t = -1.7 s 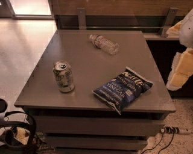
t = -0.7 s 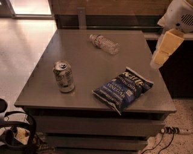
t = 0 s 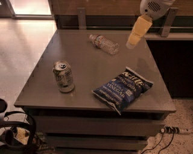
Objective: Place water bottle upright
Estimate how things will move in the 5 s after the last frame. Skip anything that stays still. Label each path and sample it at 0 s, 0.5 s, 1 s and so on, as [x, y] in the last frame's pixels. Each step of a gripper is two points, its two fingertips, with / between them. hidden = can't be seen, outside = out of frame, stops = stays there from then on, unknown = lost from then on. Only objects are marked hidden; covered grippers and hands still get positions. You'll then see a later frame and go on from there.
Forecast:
robot gripper with yellow fingers: [130, 47]/[142, 13] [120, 44]/[134, 14] [115, 44]/[129, 15] [110, 43]/[125, 16] [104, 42]/[119, 17] [99, 43]/[115, 20] [94, 44]/[112, 23] [91, 45]/[111, 26] [92, 47]/[113, 30] [93, 50]/[113, 34] [93, 52]/[111, 38]

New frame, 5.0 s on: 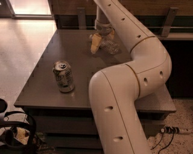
clear plastic water bottle: [105, 44] [102, 44] [101, 44] [101, 44] [102, 41] [105, 39] [110, 39] [116, 38] [120, 37] [118, 28] [118, 22]
robot gripper with yellow fingers: [93, 52]/[111, 38] [97, 51]/[107, 41] [98, 50]/[105, 42] [98, 50]/[105, 42] [99, 48]/[106, 39] [102, 45]/[109, 37] [106, 45]/[113, 36] [111, 45]/[118, 36] [115, 43]/[122, 34] [114, 35]/[120, 25] [113, 30]/[120, 19]

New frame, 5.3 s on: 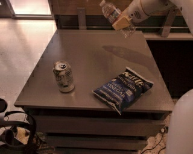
clear plastic water bottle: [118, 19] [118, 27] [116, 26] [112, 24] [110, 24] [110, 25] [109, 27] [106, 24] [103, 23] [102, 25] [101, 27]
robot gripper with yellow fingers: [114, 28]/[120, 17] [113, 35]/[120, 24] [111, 34]/[118, 23] [107, 32]/[114, 21] [105, 32]/[112, 21] [104, 34]/[112, 22] [103, 35]/[110, 24] [101, 32]/[108, 22] [97, 31]/[105, 21] [97, 33]/[104, 23] [96, 35]/[103, 25]

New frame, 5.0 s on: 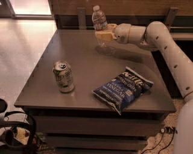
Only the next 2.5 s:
clear plastic water bottle: [101, 27] [103, 32] [109, 35] stops
robot gripper with yellow fingers: [96, 35]/[103, 25] [98, 38]/[105, 29] [102, 42]/[110, 33] [102, 42]/[109, 33] [101, 43]/[109, 33] [100, 45]/[109, 32]

